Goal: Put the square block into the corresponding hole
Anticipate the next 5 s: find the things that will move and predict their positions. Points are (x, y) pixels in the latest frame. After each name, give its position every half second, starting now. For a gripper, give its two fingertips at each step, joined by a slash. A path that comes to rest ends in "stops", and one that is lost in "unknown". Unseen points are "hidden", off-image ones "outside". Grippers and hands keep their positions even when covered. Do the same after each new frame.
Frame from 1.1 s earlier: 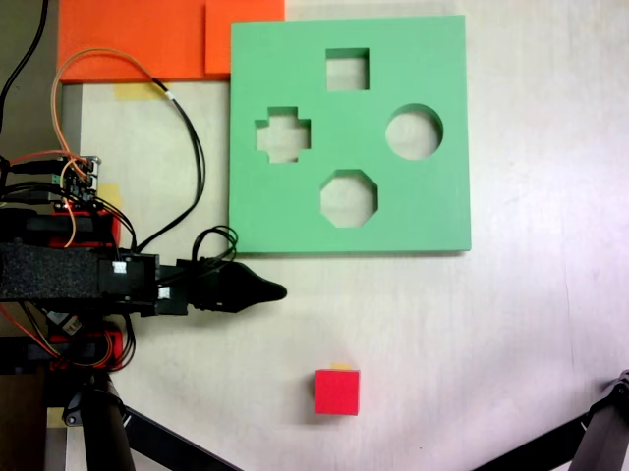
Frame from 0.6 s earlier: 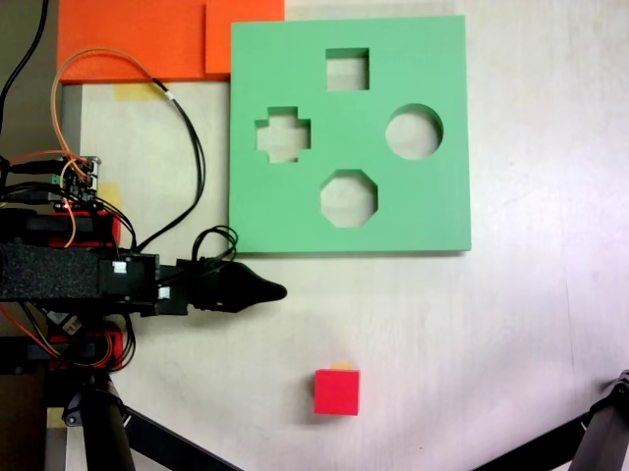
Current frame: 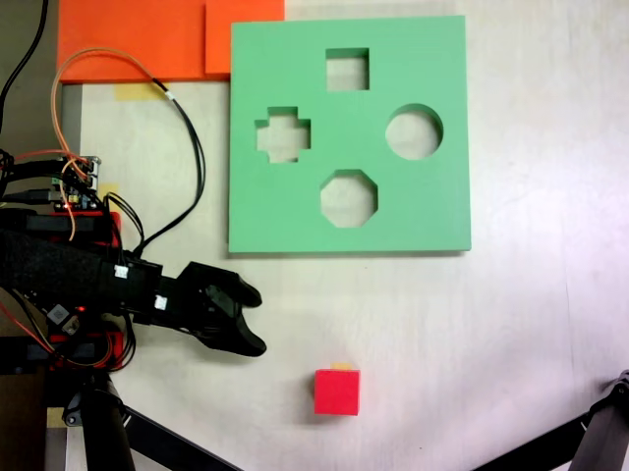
red square block: (337, 392) (337, 392) (337, 392) (337, 392) (337, 392) (337, 390) (337, 384) (336, 377) (324, 364) (313, 328) (324, 210)
black robot gripper: (259, 302)/(264, 350) (268, 306)/(272, 362) (277, 311)/(280, 373) (290, 318)/(293, 388) (322, 338)/(322, 417) (346, 353)/(345, 436) (342, 355)/(340, 420) (337, 356)/(334, 404) (324, 343)/(321, 388) (313, 306)/(310, 352) (321, 185)/(319, 231)

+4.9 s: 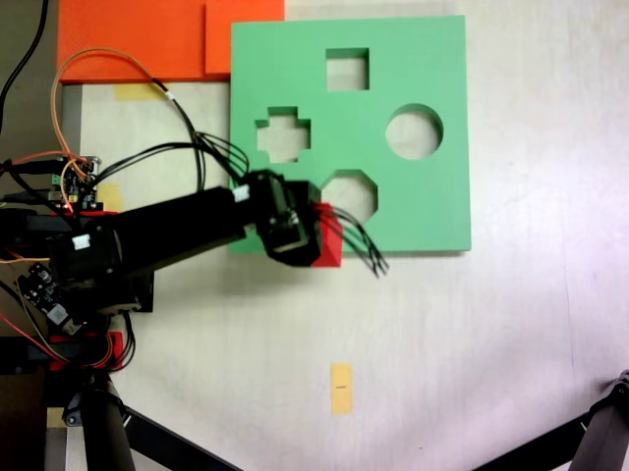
red square block: (318, 235) (347, 114) (347, 91) (346, 68) (348, 60) stops
black robot gripper: (316, 209)/(313, 255) (342, 87)/(340, 132) (341, 66)/(339, 110) (340, 44)/(338, 88) (342, 36)/(341, 83) (344, 34)/(343, 104) (331, 46)/(338, 135) (286, 130)/(318, 188) (311, 263)/(318, 273) (291, 281)/(292, 281) (285, 284)/(286, 284)

